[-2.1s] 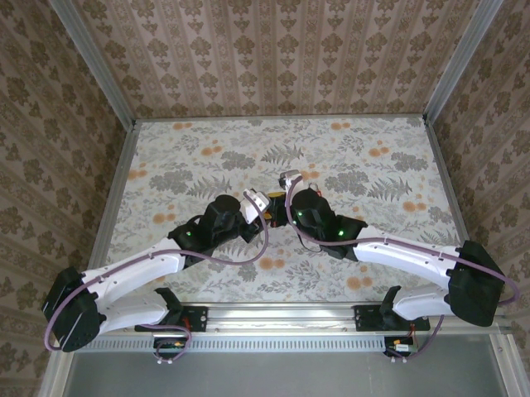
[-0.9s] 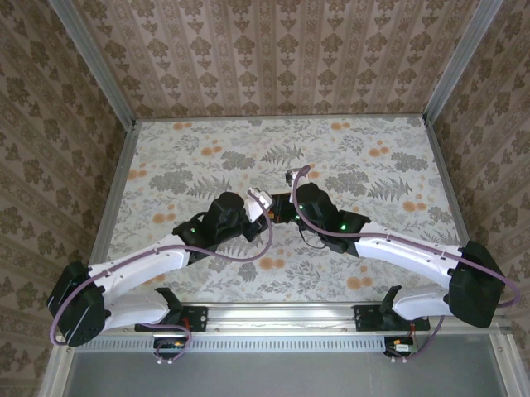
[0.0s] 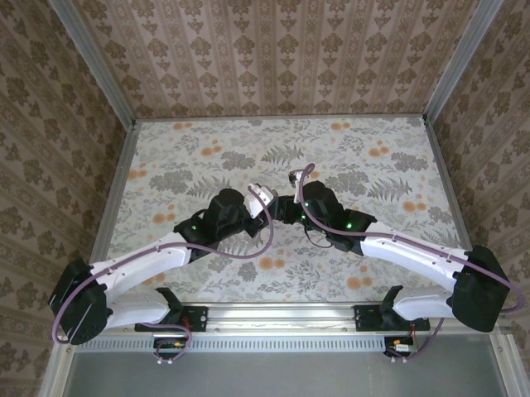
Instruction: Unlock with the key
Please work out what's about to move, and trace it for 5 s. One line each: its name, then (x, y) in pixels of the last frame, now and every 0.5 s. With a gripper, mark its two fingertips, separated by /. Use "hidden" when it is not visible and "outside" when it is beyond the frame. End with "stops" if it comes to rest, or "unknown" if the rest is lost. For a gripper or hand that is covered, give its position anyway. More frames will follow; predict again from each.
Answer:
red padlock: hidden hidden (272, 210) (277, 204) (281, 197) stops
small metal key: (274, 194) (274, 194) (276, 195) (284, 191) (291, 184) (291, 186) (288, 191) (286, 192) (285, 189) stops
robot's left gripper: (265, 201)/(272, 209) (265, 201)/(273, 211) (263, 198)/(276, 213) (266, 196)/(283, 219) (259, 193)/(271, 205) (274, 194)/(281, 207) (281, 198)/(285, 209) (278, 197)/(282, 208) (281, 202)/(283, 207) (280, 202)/(281, 206) (279, 198)/(281, 201)
robot's right gripper: (268, 202)/(278, 201) (270, 204)/(275, 203) (272, 206)/(276, 205) (281, 200)/(285, 200) (291, 191)/(295, 191) (289, 197)/(292, 197) (286, 203)/(289, 202) (285, 201)/(287, 200) (284, 199)/(287, 197) (284, 198)/(288, 196) (283, 197)/(293, 193)

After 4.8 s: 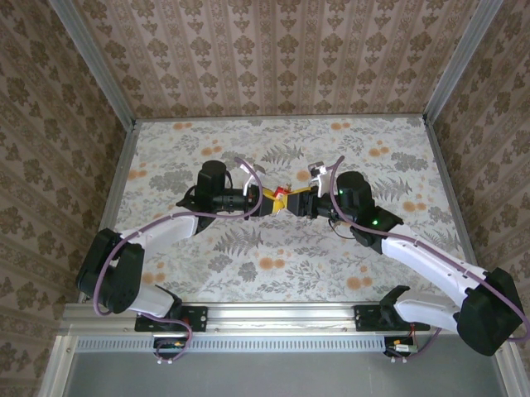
robot's left gripper: (280, 200)/(281, 203) (278, 199)/(280, 203) (275, 202)/(278, 205) (275, 202)/(278, 206) (275, 202)/(278, 205) (273, 204)/(277, 207) (274, 200)/(277, 204) (273, 199)/(277, 203) (273, 199)/(277, 203) (273, 199)/(276, 203) (270, 195)/(280, 206)
robot's right gripper: (283, 198)/(291, 195) (289, 188)/(301, 184) (284, 181)/(294, 177) (279, 190)/(285, 187) (279, 189)/(281, 188) (280, 193)/(283, 192) (274, 190)/(288, 190) (276, 189)/(292, 192) (271, 192)/(284, 195) stops

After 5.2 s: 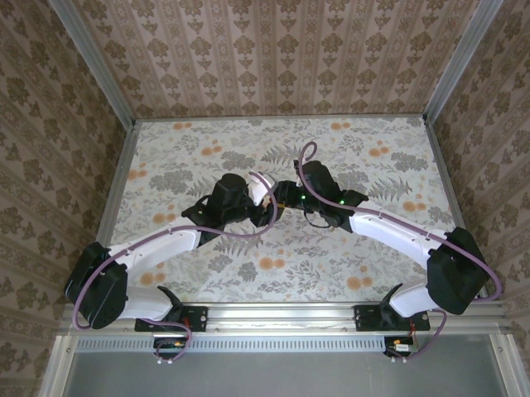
red padlock: (277, 201) (281, 194) (282, 191) (283, 192) (283, 193) (283, 194) (284, 192) (285, 189) (287, 192) (289, 204) (291, 220)
robot's left gripper: (270, 193)/(282, 206) (267, 198)/(278, 210) (273, 200)/(280, 207) (277, 201)/(278, 202) (277, 203)/(278, 203) (274, 209)/(275, 209) (274, 211)/(275, 212) (279, 217)/(281, 220) (270, 208)/(278, 218) (263, 208)/(276, 220) (258, 207)/(271, 220)
robot's right gripper: (274, 191)/(283, 193) (283, 183)/(292, 185) (282, 181)/(292, 183) (283, 181)/(292, 184) (284, 181)/(294, 184) (283, 182)/(292, 185) (282, 183)/(291, 185) (284, 178)/(293, 180) (285, 178)/(294, 181) (285, 188)/(294, 191) (286, 215)/(296, 217)

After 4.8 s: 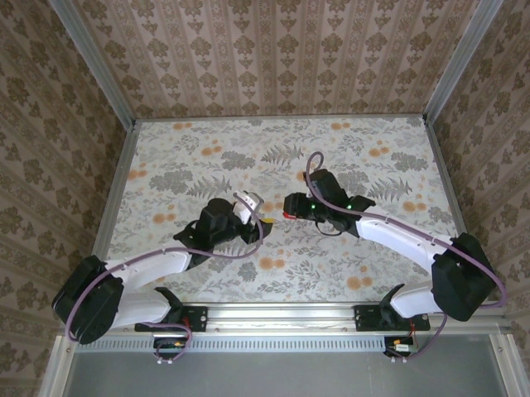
red padlock: (291, 215) (291, 227) (290, 235) (287, 236) (284, 237) (279, 237) (272, 236) (268, 233) (268, 231) (267, 231) hidden
robot's left gripper: (258, 208)/(272, 220) (258, 207)/(271, 220) (258, 208)/(271, 221) (259, 210)/(271, 221) (264, 232)/(278, 247) (245, 227)/(263, 239) (243, 231)/(260, 243) (246, 233)/(265, 245) stops
robot's right gripper: (286, 205)/(296, 207) (287, 221)/(297, 222) (285, 227)/(295, 228) (282, 226)/(292, 227) (280, 226)/(290, 226) (275, 227)/(284, 228) (266, 227)/(275, 228) stops

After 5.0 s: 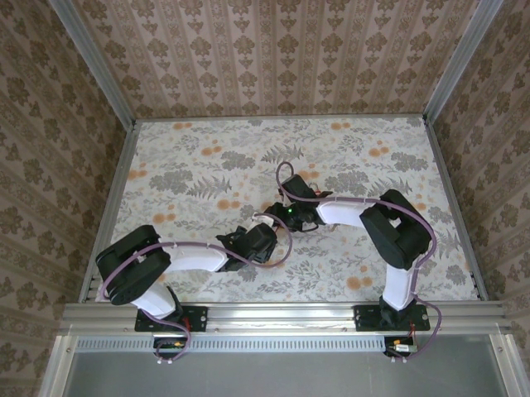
robot's left gripper: (247, 233)/(267, 243) (248, 232)/(267, 243) (227, 214)/(249, 222) (232, 201)/(255, 209) (242, 192)/(264, 199) (245, 191)/(267, 199) (254, 195)/(275, 204) (258, 197)/(279, 207) (258, 197)/(279, 208) (264, 199)/(283, 210) (290, 202)/(303, 220)
robot's right gripper: (264, 223)/(275, 226) (266, 222)/(280, 226) (273, 199)/(288, 202) (306, 197)/(323, 199) (304, 192)/(321, 190) (300, 209)/(316, 204) (339, 207)/(350, 209) (339, 212)/(346, 213) (338, 215)/(342, 216) (332, 208)/(334, 209) (310, 189)/(312, 189)

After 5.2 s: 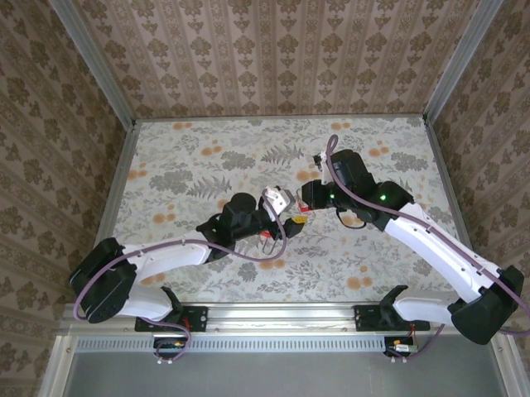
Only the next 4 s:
robot's left gripper: (293, 200)/(305, 218) (298, 198)/(307, 212) (301, 196)/(306, 202) (301, 199)/(304, 202) (299, 201)/(299, 201) (291, 202)/(292, 203) (292, 212)/(292, 212) (293, 215)/(293, 215) (294, 216)/(294, 216)
robot's right gripper: (304, 192)/(306, 192) (300, 191)/(303, 191) (297, 193)/(299, 193) (299, 188)/(301, 188) (300, 186)/(303, 187) (309, 186)/(317, 187) (296, 196)/(305, 191) (287, 205)/(294, 199) (285, 203)/(287, 202)

